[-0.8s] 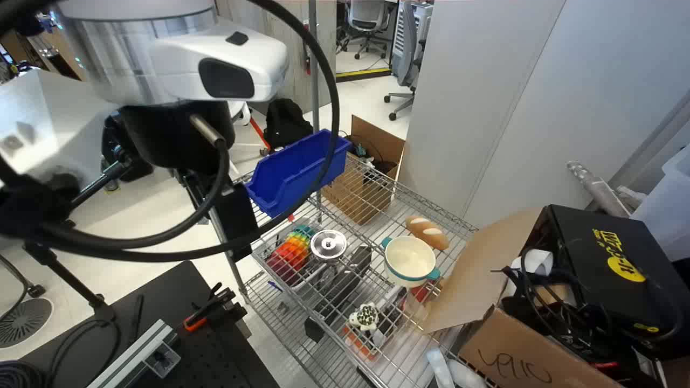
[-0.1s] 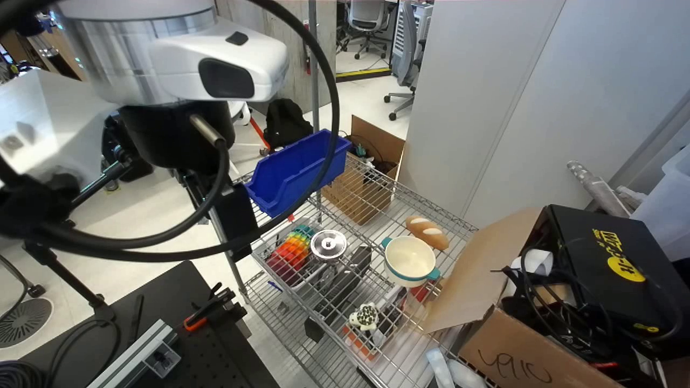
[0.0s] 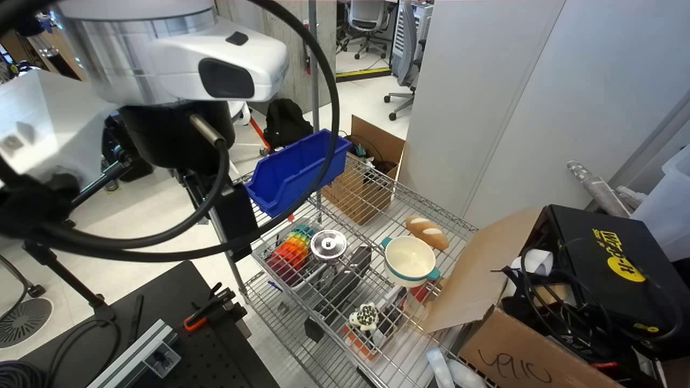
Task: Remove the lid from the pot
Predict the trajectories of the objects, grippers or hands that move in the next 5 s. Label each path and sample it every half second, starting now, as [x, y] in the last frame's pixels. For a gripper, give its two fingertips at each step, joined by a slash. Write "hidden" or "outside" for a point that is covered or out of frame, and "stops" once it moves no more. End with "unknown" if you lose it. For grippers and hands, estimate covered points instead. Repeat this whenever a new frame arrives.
silver metal pot lid: [328, 244] [328, 244] [328, 244] [328, 244] [328, 244] [328, 244] [328, 244] [328, 245] [329, 247] [321, 247] [307, 244]
gripper: [243, 255]/[209, 211] [243, 255]/[209, 211] [279, 231]/[253, 198] [313, 227]/[290, 203] [330, 228]/[310, 208] [341, 236]/[322, 217] [340, 244]/[323, 225] [339, 249]/[325, 235] [335, 247]/[332, 243] [338, 239]/[335, 235] [319, 237]/[315, 233]

